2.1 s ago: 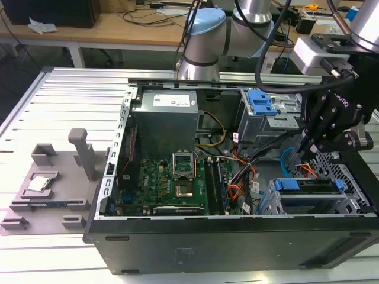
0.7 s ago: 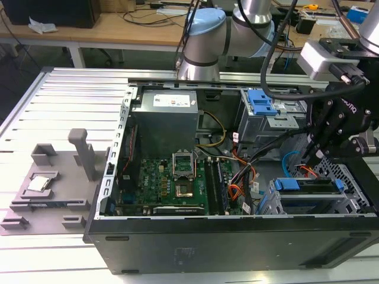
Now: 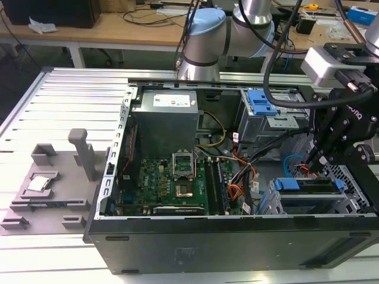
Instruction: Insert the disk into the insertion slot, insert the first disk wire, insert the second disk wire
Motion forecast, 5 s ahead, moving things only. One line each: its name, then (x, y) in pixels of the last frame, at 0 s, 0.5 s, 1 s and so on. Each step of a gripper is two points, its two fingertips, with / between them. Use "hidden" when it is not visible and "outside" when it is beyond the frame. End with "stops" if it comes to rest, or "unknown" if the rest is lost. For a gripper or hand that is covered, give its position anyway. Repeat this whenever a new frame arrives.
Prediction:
gripper: (309, 163)/(311, 166) (312, 168)/(314, 171) (311, 170)/(313, 173) (312, 171)/(314, 174) (312, 172)/(314, 175) (312, 172)/(313, 175) (311, 172)/(313, 175) (311, 172)/(313, 176) (311, 172)/(313, 175) (310, 171)/(312, 174) (308, 168)/(310, 172)

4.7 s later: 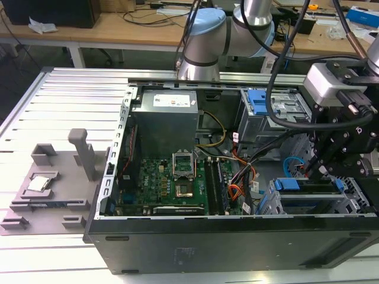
gripper: (309, 170)/(311, 173) (307, 168)/(309, 172) (308, 170)/(310, 174) (308, 172)/(310, 175) (308, 173)/(309, 176) (308, 174)/(310, 177) (309, 175)/(310, 179) (308, 177)/(310, 180) (308, 177)/(310, 181) (310, 173)/(313, 180) (318, 167)/(318, 168)

